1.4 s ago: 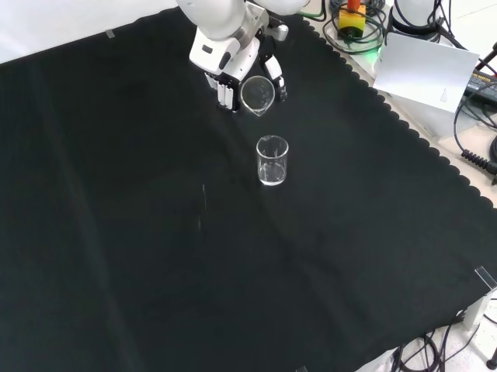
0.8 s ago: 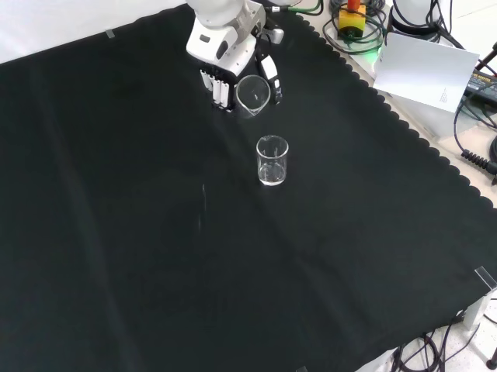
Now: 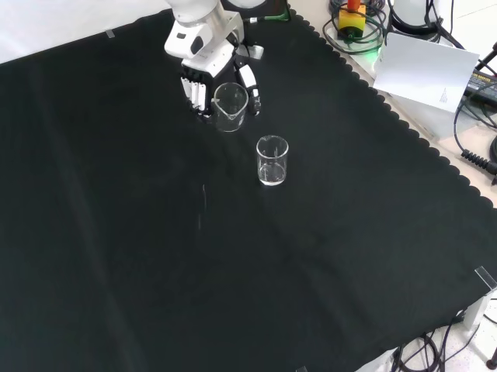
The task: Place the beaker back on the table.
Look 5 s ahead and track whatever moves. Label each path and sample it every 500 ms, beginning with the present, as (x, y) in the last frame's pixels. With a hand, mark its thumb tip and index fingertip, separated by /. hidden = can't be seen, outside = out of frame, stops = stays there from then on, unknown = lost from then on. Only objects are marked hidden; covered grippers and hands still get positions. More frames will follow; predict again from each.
clear glass beaker: (230, 107) (224, 116) (216, 130) (211, 139) (207, 147) (206, 151) (205, 152) (204, 153) (204, 153) (205, 151) (198, 154)
robot hand: (254, 115)/(213, 117) (247, 122)/(206, 123) (240, 134)/(199, 138) (235, 142)/(194, 147) (231, 150)/(191, 154) (229, 154)/(191, 159) (228, 156)/(190, 160) (227, 157)/(189, 161) (227, 156)/(189, 161) (228, 155)/(191, 162) (218, 155)/(185, 162)

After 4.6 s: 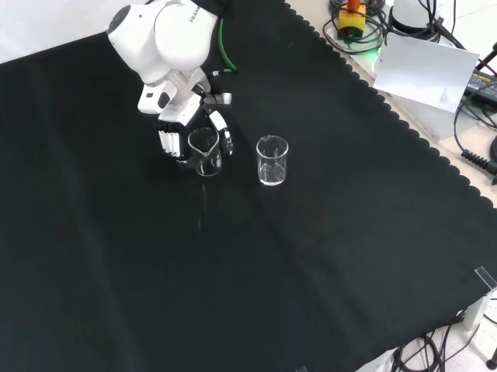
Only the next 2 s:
clear glass beaker: (206, 151) (196, 154) stops
robot hand: (228, 155)/(191, 162) (216, 155)/(184, 162) (215, 151)/(184, 160) (219, 138)/(181, 146) (224, 124)/(179, 132)

